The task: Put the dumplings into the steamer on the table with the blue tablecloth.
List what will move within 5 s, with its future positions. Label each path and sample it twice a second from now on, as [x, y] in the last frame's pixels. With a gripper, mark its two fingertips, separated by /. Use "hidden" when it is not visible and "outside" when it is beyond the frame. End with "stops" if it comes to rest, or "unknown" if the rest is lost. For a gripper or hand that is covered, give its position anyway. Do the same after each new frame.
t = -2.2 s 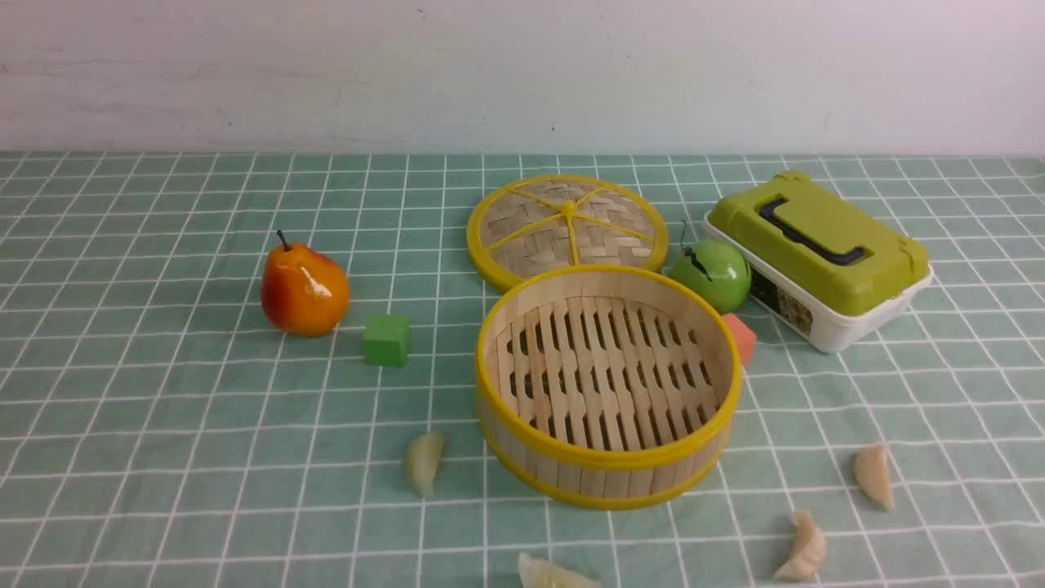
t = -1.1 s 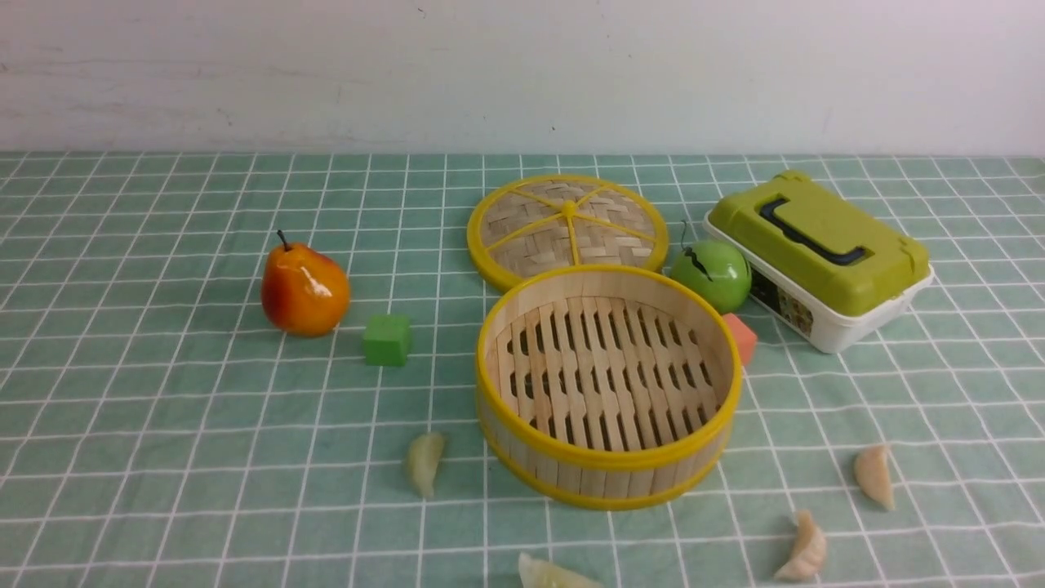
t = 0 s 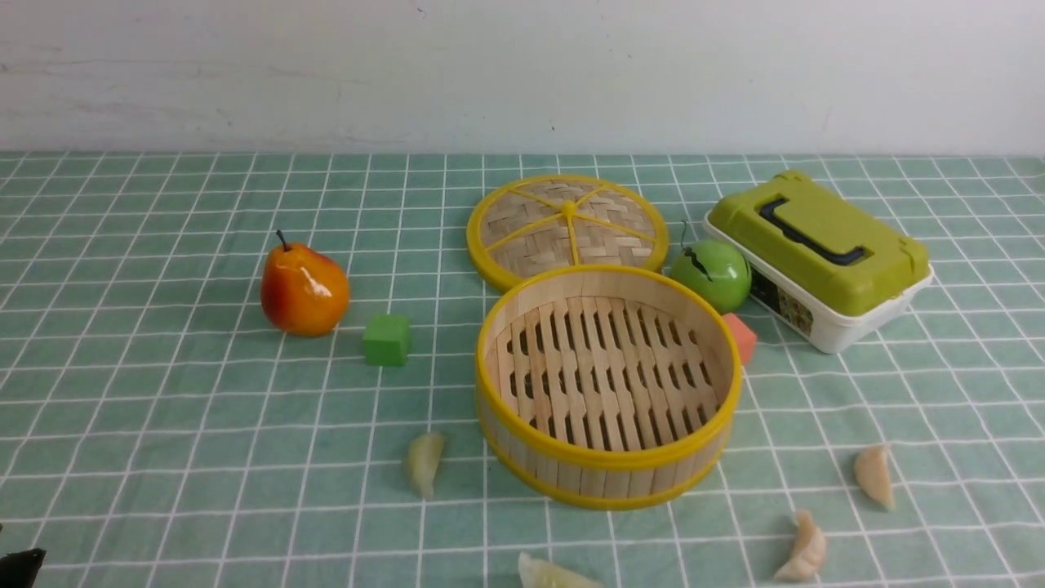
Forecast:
pale green dumpling: [424, 462] [424, 462] [424, 462] [422, 463] [414, 465] [431, 413] [518, 334] [613, 336] [626, 339] stops
robot's left gripper: [13, 568]/outside [13, 532]/[1, 504] [114, 469]/[114, 469] [317, 464]/[318, 464] [377, 431]/[440, 452] [395, 456]/[424, 463] [554, 305]/[585, 315] [611, 324]/[641, 330] [582, 237]/[658, 252] [509, 413]/[549, 474] [533, 511]/[549, 567]
robot's right gripper: outside outside [1012, 494]/[1012, 494] outside outside outside outside outside outside outside outside

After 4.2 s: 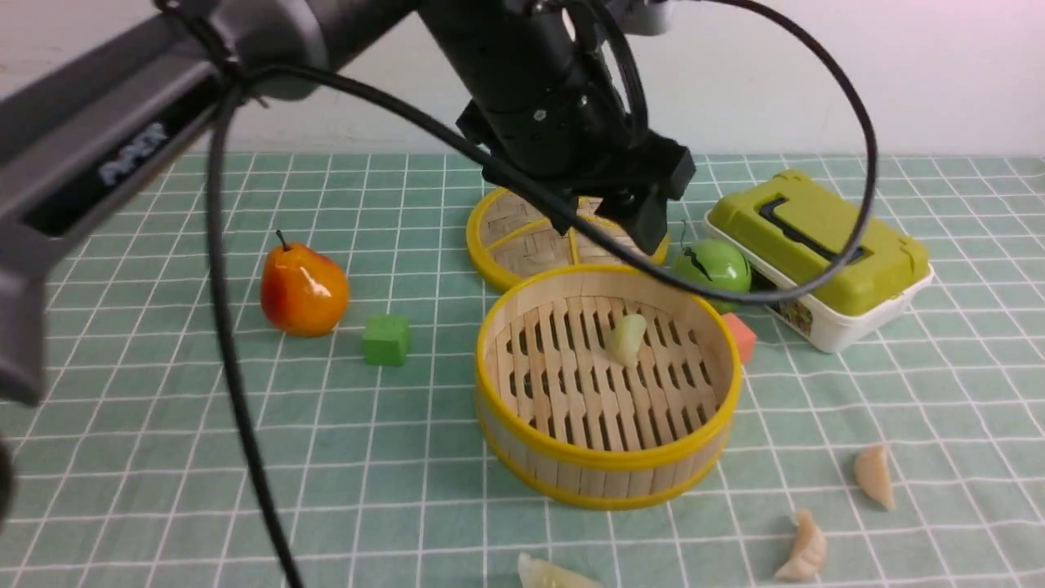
pale green dumpling: [555, 575] [555, 575] [555, 575] [555, 575] hidden [560, 338] stops
beige dumpling: [802, 549] [802, 549] [802, 549] [802, 549] [802, 549] [802, 549] [802, 549] [802, 549] [799, 522] [704, 404] hidden
robot's left gripper: [581, 213]/[661, 237] [503, 510]/[522, 570] [554, 545]/outside [558, 570]/outside [581, 488]/[602, 515] [553, 322]/[581, 329] [539, 326]/[595, 341] [461, 97]/[519, 105] [261, 157]/[262, 157] [52, 494]/[52, 494] [96, 490]/[97, 491]
robot's right gripper: outside outside outside outside outside outside [955, 563]/[1000, 543] [762, 560]/[837, 542] [776, 558]/[806, 551] [780, 425]/[804, 416] [589, 411]/[609, 402]

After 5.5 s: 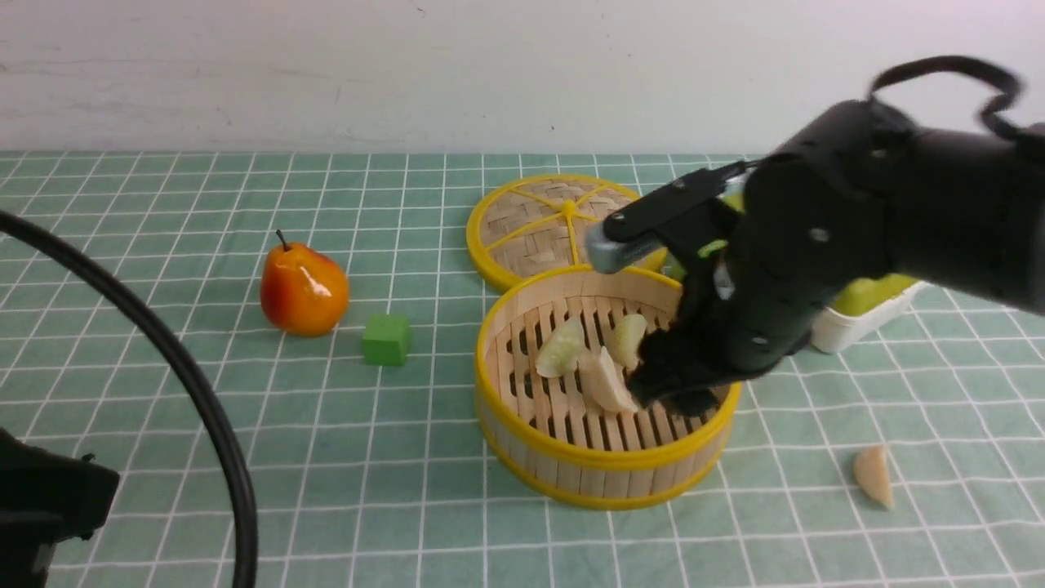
beige dumpling: [874, 475] [874, 475] [844, 420] [761, 388] [661, 390] stops
robot's left gripper: [94, 495]/[94, 495] [123, 430]/[123, 430] [116, 443]/[117, 443] [101, 423]/[104, 424] [80, 513]/[84, 514] outside [106, 571]/[114, 574] stops
robot's right gripper: [659, 396]/[719, 360] [877, 458]/[943, 453] [855, 461]/[880, 459] [665, 342]/[687, 334] [625, 393]/[669, 379] [697, 305]/[723, 296] [907, 293]/[907, 293] [939, 280]/[940, 280] [949, 333]/[950, 333] outside outside

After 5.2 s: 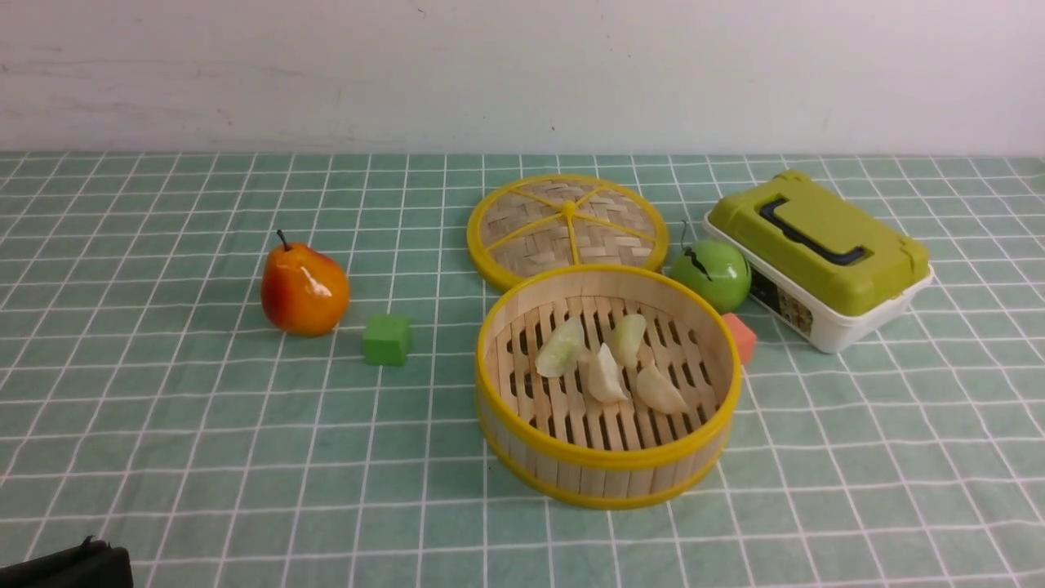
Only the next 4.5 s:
robot's left gripper: [104, 569]/[117, 574] [103, 568]/[118, 575] [106, 572]/[123, 580] [110, 529]/[110, 529] outside outside stops

